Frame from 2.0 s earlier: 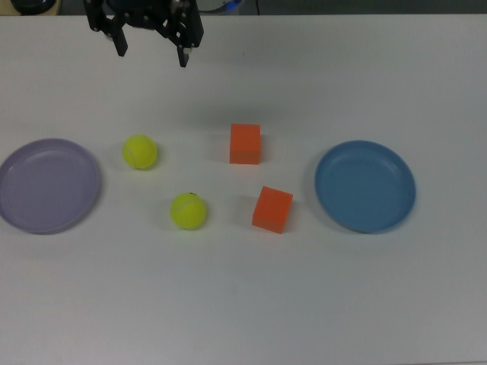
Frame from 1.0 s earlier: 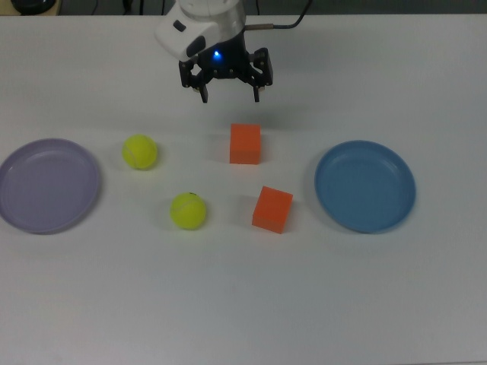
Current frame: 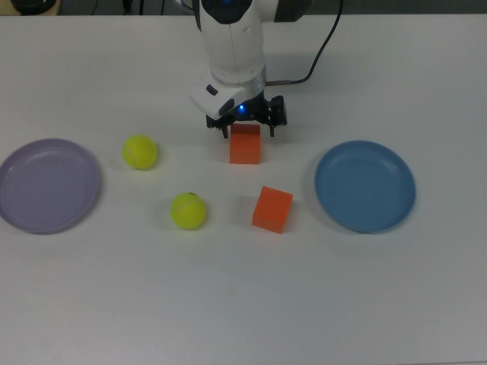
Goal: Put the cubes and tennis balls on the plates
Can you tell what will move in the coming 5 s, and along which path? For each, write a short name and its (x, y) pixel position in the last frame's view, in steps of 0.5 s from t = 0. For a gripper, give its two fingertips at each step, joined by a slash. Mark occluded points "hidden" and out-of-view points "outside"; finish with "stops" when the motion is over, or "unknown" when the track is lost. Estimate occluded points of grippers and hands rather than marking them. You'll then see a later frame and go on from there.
orange cube: (245, 144) (248, 145) (277, 146) (341, 146) (360, 167) (363, 176) stops
gripper: (230, 135)/(272, 134) (232, 145)/(269, 144) (262, 144)/(293, 142) (329, 151)/(362, 149) (349, 170)/(379, 169) (344, 168)/(389, 167) (311, 182)/(361, 191) (265, 194)/(313, 206) (255, 196)/(302, 209) (252, 202)/(296, 214) (255, 207)/(289, 217)

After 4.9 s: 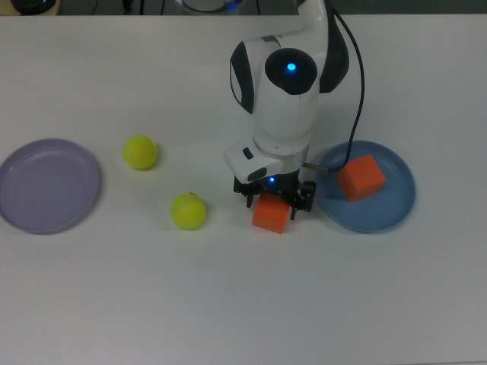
orange cube: (272, 210) (274, 212) (336, 174) (363, 157) (362, 158) stops
gripper: (252, 205)/(293, 216) (262, 209)/(291, 217) (332, 167)/(366, 169) (348, 156)/(381, 157) (344, 158)/(375, 160) (343, 159)/(375, 160) (346, 160)/(381, 162) (343, 156)/(391, 159) (329, 137)/(386, 142) (182, 165)/(230, 180) (165, 188)/(207, 205)

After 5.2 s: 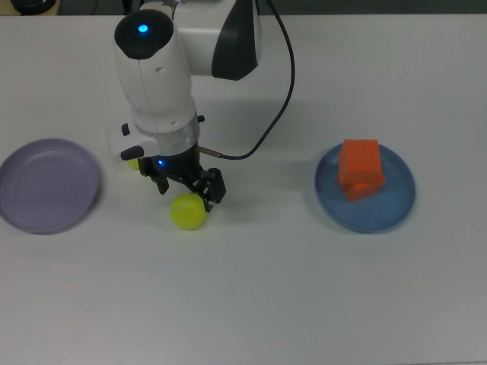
yellow tennis ball: (188, 211) (188, 211) (183, 213) (175, 215) (77, 188) (38, 183) (31, 185) stops
yellow tennis ball: (140, 152) (140, 152) (140, 152) (140, 152) (140, 152) (140, 152) (140, 152) (140, 152) (140, 152) (141, 153) (102, 143)
gripper: (167, 192)/(209, 209) (171, 196)/(213, 212) (174, 200)/(212, 215) (173, 205)/(201, 216) (62, 175)/(89, 191) (25, 172)/(48, 189) (15, 168)/(49, 193) (90, 155)/(132, 172) (119, 151)/(158, 165) (127, 149)/(157, 160) (91, 140)/(120, 152)

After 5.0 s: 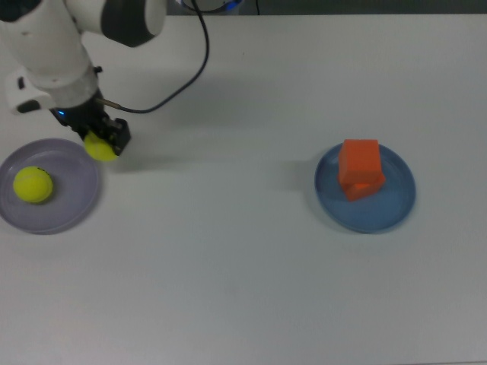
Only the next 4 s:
yellow tennis ball: (102, 143) (69, 155) (63, 161) (65, 158) stops
gripper: (91, 140)/(120, 152) (49, 150)/(75, 164) (45, 153)/(76, 170) (58, 104)/(103, 120) (125, 26)/(180, 33) (133, 17)/(189, 22) stops

